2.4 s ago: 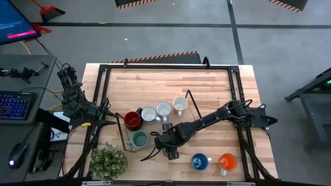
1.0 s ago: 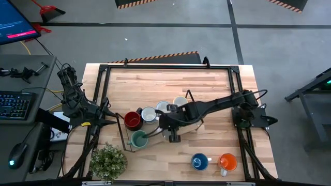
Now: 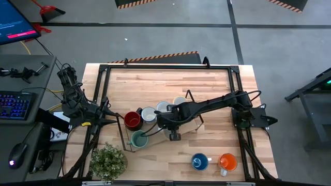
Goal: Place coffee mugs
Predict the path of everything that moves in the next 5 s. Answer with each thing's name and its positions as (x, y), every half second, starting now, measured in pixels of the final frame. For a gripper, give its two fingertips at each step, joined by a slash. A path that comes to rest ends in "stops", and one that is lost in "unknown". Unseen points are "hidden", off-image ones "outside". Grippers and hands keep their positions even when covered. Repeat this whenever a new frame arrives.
cream mug: (171, 130) (172, 129) (172, 129) (172, 129) (172, 129) (172, 129) hidden (172, 129) (173, 128) (176, 127) (180, 125)
robot's right gripper: (169, 126)/(169, 126) (170, 124)/(170, 124) (171, 124)/(171, 122) (171, 125)/(171, 121) (170, 123)/(170, 118) (187, 142)/(185, 137) (164, 142)/(163, 137) (159, 138)/(158, 134) (165, 136)/(163, 132) (168, 132)/(167, 129) (174, 131)/(173, 127)

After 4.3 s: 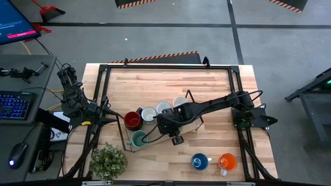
cream mug: (175, 127) (179, 126) (183, 125) hidden hidden (188, 121) (188, 121) hidden (188, 120) stops
robot's left gripper: (119, 116)/(118, 120) (119, 116)/(118, 120) (119, 116)/(118, 120) (119, 116)/(118, 120) (119, 116)/(118, 120) (119, 116)/(118, 120) (119, 116)/(118, 120) (119, 116)/(118, 120) (119, 116)/(118, 120) (119, 113)/(118, 117) (119, 103)/(118, 106)
robot's right gripper: (168, 133)/(166, 129) (171, 132)/(170, 128) (174, 130)/(172, 127) (175, 137)/(173, 133) (180, 139)/(178, 135) (181, 135)/(179, 131) (182, 133)/(181, 130) (174, 137)/(172, 133) (190, 130)/(189, 125) (207, 127)/(207, 123) (208, 139)/(206, 136)

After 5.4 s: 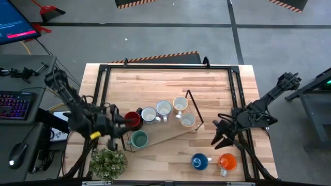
blue mug with white handle: (200, 162) (200, 162) (200, 162) (200, 162) (200, 162) (200, 162) (200, 162) (200, 162) (200, 162) (198, 161) (188, 160)
robot's left gripper: (134, 121)/(134, 126) (162, 121)/(162, 125) (161, 117)/(161, 121) (160, 117)/(160, 120) (160, 116)/(160, 120) (150, 122)/(149, 125) (133, 121)/(133, 123) (127, 116)/(126, 118) stops
robot's right gripper: (215, 148)/(212, 145) (215, 149)/(212, 145) (213, 152)/(211, 149) (209, 156)/(204, 150) (203, 158)/(199, 151) (192, 160)/(189, 153) (196, 158)/(193, 151) (199, 158)/(197, 151) (197, 158)/(195, 151) (195, 158)/(194, 154) (188, 154)/(188, 154)

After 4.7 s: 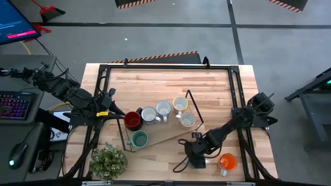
blue mug with white handle: (197, 161) (183, 160) (168, 144) (168, 136) (171, 133) (170, 135) (168, 132) (169, 131) (173, 132) (170, 131) (169, 131)
robot's right gripper: (192, 154)/(192, 154) (182, 152)/(182, 152) (170, 132)/(170, 132) (170, 130)/(170, 130) (174, 126)/(174, 126) (172, 128)/(172, 128) (168, 126)/(168, 126) (171, 123)/(171, 123) (174, 125)/(174, 125) (172, 125)/(172, 125) (170, 125)/(170, 125)

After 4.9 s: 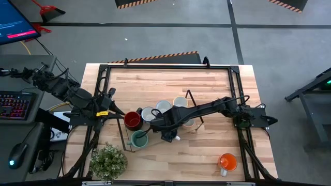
robot's left gripper: (125, 115)/(125, 117) (125, 115)/(125, 117) (120, 115)/(119, 117) (119, 118)/(119, 119) stops
robot's right gripper: (170, 125)/(170, 125) (170, 125)/(170, 125) (171, 125)/(171, 125) (171, 124)/(171, 124) (170, 125)/(170, 125) (170, 124)/(170, 124) (171, 125)/(171, 125) (172, 124)/(172, 123) (171, 125)/(172, 121) (171, 124)/(172, 121) (171, 122)/(173, 118)

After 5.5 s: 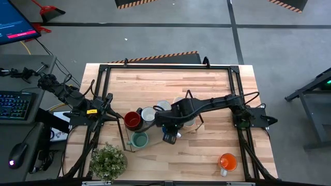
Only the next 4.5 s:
robot's right gripper: (169, 131)/(170, 127) (158, 138)/(159, 134) (158, 135)/(158, 133) (161, 134)/(161, 132) (159, 132)/(159, 130) (170, 128)/(170, 126) (189, 138)/(189, 135) (221, 144)/(222, 141) (228, 153)/(229, 151) (234, 157)/(237, 155)

